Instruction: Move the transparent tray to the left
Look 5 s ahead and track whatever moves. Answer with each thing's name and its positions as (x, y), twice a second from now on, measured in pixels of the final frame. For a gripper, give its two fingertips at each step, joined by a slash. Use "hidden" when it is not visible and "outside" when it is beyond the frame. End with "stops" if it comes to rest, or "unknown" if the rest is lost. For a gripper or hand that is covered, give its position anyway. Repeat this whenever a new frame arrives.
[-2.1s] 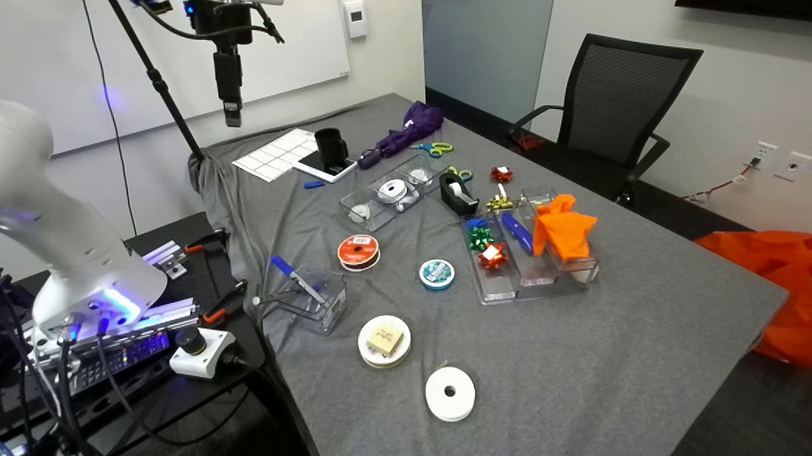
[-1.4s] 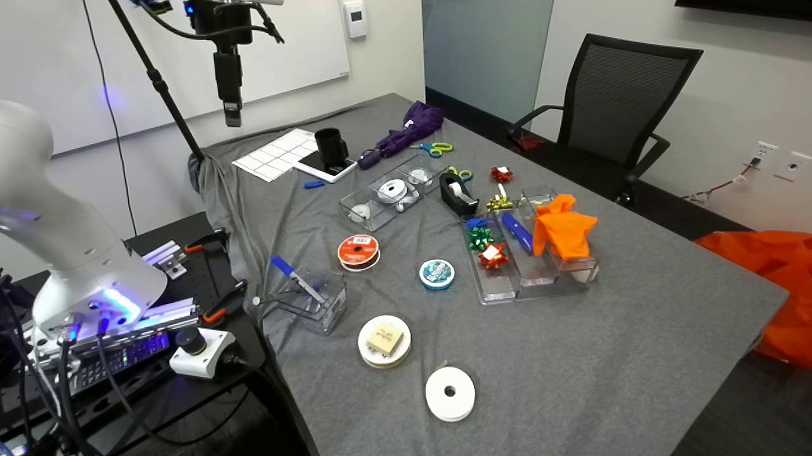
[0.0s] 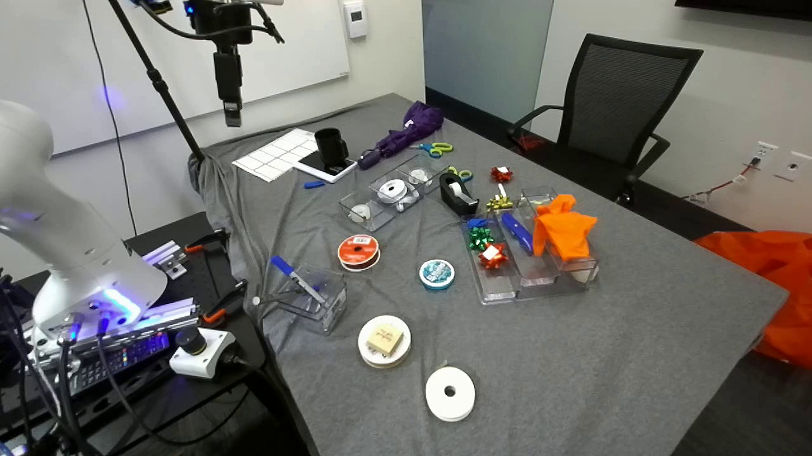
gripper: (234, 125)/(235, 109) (234, 125)/(235, 109) (234, 125)/(235, 109) (234, 125)/(235, 109) (234, 125)/(235, 109) (234, 125)/(235, 109) (233, 123)/(236, 106) (238, 113)/(249, 95) (261, 105)/(281, 88) (292, 119)/(318, 106) (316, 151)/(346, 139)

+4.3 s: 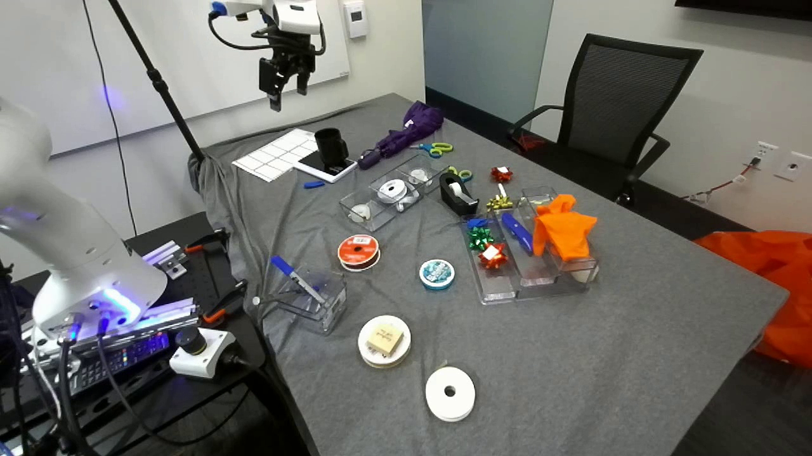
transparent tray holding tape and ribbon rolls: (393, 193) (393, 193) (393, 193) (393, 193) (393, 193) (393, 193) (393, 193) (398, 191) (389, 185) (366, 183) (347, 182)
gripper: (277, 109)/(300, 94) (305, 134)/(334, 122) (324, 172)/(353, 161) (328, 187)/(357, 177) (332, 197)/(360, 187) (334, 218)/(360, 208) (348, 222)/(361, 216) (358, 215)/(360, 214) (349, 209)/(350, 208) (325, 206)/(326, 205) (297, 204)/(299, 203)

